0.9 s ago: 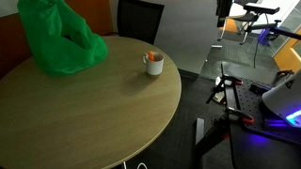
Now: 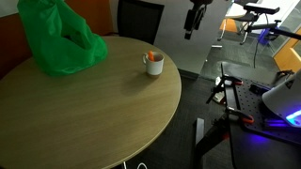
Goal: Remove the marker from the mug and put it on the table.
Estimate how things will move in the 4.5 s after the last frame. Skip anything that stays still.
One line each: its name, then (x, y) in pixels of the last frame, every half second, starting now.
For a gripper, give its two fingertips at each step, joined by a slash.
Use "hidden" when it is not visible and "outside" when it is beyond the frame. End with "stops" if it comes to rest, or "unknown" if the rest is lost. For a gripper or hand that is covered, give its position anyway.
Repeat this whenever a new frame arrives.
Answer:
orange marker: (153, 61) (153, 61) (153, 61) (153, 60) (153, 55) (152, 49) (157, 65) (161, 84) (153, 96) (140, 102)
gripper: (194, 30)/(187, 38) (169, 49)/(160, 54) (156, 55)/(152, 57) (155, 58)/(150, 60) (153, 58)/(150, 60) (151, 44)/(148, 46) (150, 49)/(148, 51) (160, 79)/(158, 81) (152, 89)/(149, 92) (147, 76)/(138, 82)

